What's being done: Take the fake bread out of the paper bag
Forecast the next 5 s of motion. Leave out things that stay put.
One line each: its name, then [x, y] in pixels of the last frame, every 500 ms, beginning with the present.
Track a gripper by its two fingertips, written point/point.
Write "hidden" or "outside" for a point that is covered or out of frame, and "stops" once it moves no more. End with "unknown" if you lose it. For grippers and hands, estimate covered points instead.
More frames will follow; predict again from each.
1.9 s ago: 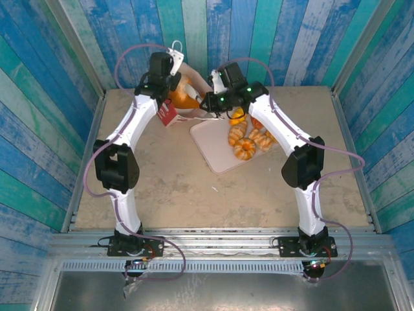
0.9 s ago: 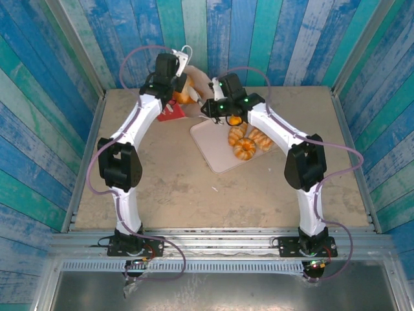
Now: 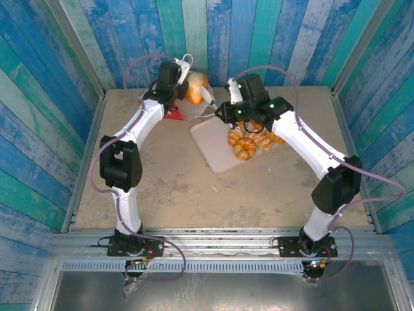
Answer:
oval floured bread roll: [196, 88] [211, 97] [226, 105] [235, 115] [222, 128] [213, 130] [216, 131] [218, 132] stops
white-tipped metal tongs: [219, 109] [232, 116] [245, 124] [252, 131] [237, 138] [230, 138] [232, 140] [234, 142] [234, 143] [239, 136] [236, 120]
robot's right gripper: [216, 113]/[221, 113] [232, 122]/[237, 121] [257, 120]/[262, 119] [249, 136]/[254, 136] [233, 142]/[238, 141] [228, 144]/[232, 144] [231, 147]/[236, 147] [234, 147]/[239, 146] [231, 148]/[238, 148] [233, 142]/[242, 141] [236, 124]/[245, 125]

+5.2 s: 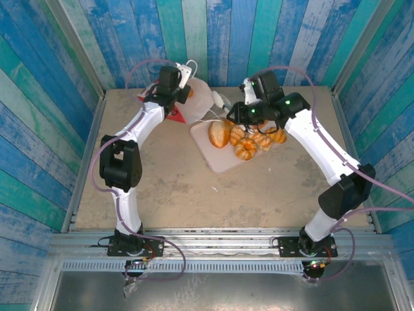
red and white paper bag: [179, 100] [177, 101] [178, 102] [179, 103] [180, 103] [183, 103] [188, 105] [191, 105] [192, 105] [192, 105] [189, 104]
long orange bread loaf: [175, 93] [175, 93] [182, 94] [187, 95] [189, 96] [191, 96] [194, 97] [195, 98] [196, 98] [194, 97] [191, 97]
white-tipped metal tongs: [232, 113] [208, 113] [203, 112] [202, 111] [207, 111] [212, 111] [212, 112] [214, 111] [214, 111] [217, 110] [217, 109]
robot's left gripper: [181, 85]/[181, 85] [179, 85]/[179, 85] [179, 82]/[179, 82] [182, 82]/[182, 82] [182, 81]/[182, 81] [185, 82]/[185, 82] [191, 86]/[191, 86] [191, 86]/[191, 86] [193, 87]/[193, 87] [193, 87]/[193, 87] [191, 83]/[191, 83]
robot's right gripper: [228, 117]/[236, 118] [206, 117]/[212, 118] [201, 111]/[208, 113] [197, 115]/[205, 116] [205, 116]/[215, 117] [207, 114]/[218, 116] [209, 116]/[219, 118] [211, 114]/[221, 116] [210, 116]/[220, 118] [214, 113]/[220, 115] [213, 112]/[218, 113]

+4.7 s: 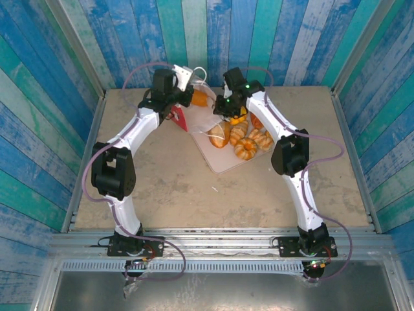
red and white paper bag: [191, 105] [188, 104] [185, 103] [183, 102] [179, 100] [173, 98] stops
long orange bread loaf: [193, 97] [190, 97] [192, 98] [193, 98] [195, 98] [203, 100] [210, 106] [217, 120] [226, 140] [232, 150] [228, 149]
white-tipped metal tongs: [219, 110] [216, 109] [219, 109] [221, 110] [224, 110] [234, 114] [249, 120] [261, 131] [267, 145] [266, 148] [257, 138]
robot's left gripper: [193, 87]/[193, 87] [189, 82]/[189, 82] [186, 82]/[186, 82] [183, 81]/[183, 81] [180, 82]/[180, 82] [175, 81]/[175, 81] [174, 79]/[174, 79] stops
robot's right gripper: [214, 113]/[219, 114] [212, 112]/[216, 113] [211, 113]/[216, 113] [218, 114]/[224, 113] [221, 112]/[226, 112] [231, 117]/[236, 116] [243, 120]/[249, 118] [259, 134]/[265, 132] [266, 152]/[271, 150] [267, 153]/[272, 151] [260, 144]/[265, 141]

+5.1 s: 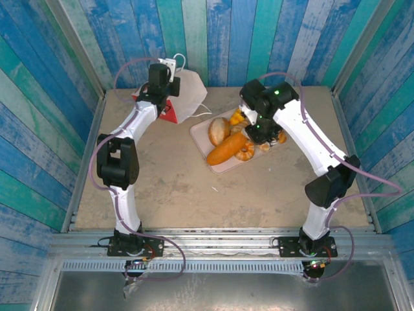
red and white paper bag: [172, 97] [172, 97] [172, 98] [172, 98] [172, 98] [170, 96] [168, 90] [173, 88] [171, 93] [170, 97] [168, 101]
long orange bread loaf: [228, 148] [227, 139] [225, 140] stops
white-tipped metal tongs: [256, 136] [254, 132] [250, 134] [249, 132] [250, 125] [275, 109] [286, 112] [290, 117] [293, 121] [295, 124] [297, 128]
robot's left gripper: [172, 78]/[172, 78] [172, 78]/[172, 78] [172, 80]/[172, 80] [173, 80]/[173, 80] [173, 80]/[173, 80] [168, 80]/[168, 80] [156, 70]/[156, 70] [152, 75]/[152, 75] [148, 82]/[148, 82] [143, 84]/[143, 84] [144, 86]/[149, 80]
robot's right gripper: [258, 142]/[263, 139] [256, 138]/[261, 135] [254, 139]/[259, 135] [252, 138]/[260, 132] [251, 130]/[260, 124] [272, 111]/[282, 111] [280, 115]/[288, 116] [285, 118]/[293, 121] [289, 123]/[297, 126] [290, 126]/[297, 129] [292, 130]/[299, 134]

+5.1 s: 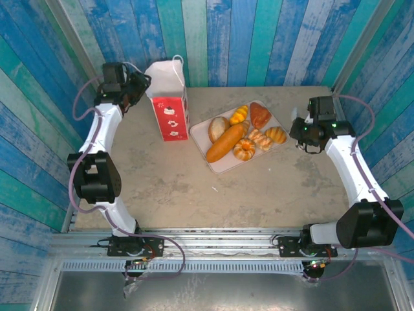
white-tipped metal tongs: [297, 128] [305, 132] [305, 143] [300, 154] [296, 162] stops
robot's left gripper: [143, 88]/[150, 78] [137, 99]/[149, 83] [126, 104]/[141, 90] [116, 121]/[131, 107] [111, 123]/[127, 108] [108, 124]/[124, 108] [104, 124]/[123, 110] [113, 132]/[134, 124] [124, 138]/[145, 134] [130, 140]/[151, 138] [130, 139]/[151, 138]
robot's right gripper: [292, 130]/[300, 134] [300, 134]/[308, 138] [300, 148]/[307, 151] [292, 161]/[300, 165] [290, 166]/[301, 172] [293, 157]/[315, 167] [320, 135]/[344, 149] [321, 136]/[344, 150] [304, 139]/[328, 147] [292, 135]/[316, 139] [287, 142]/[311, 143]

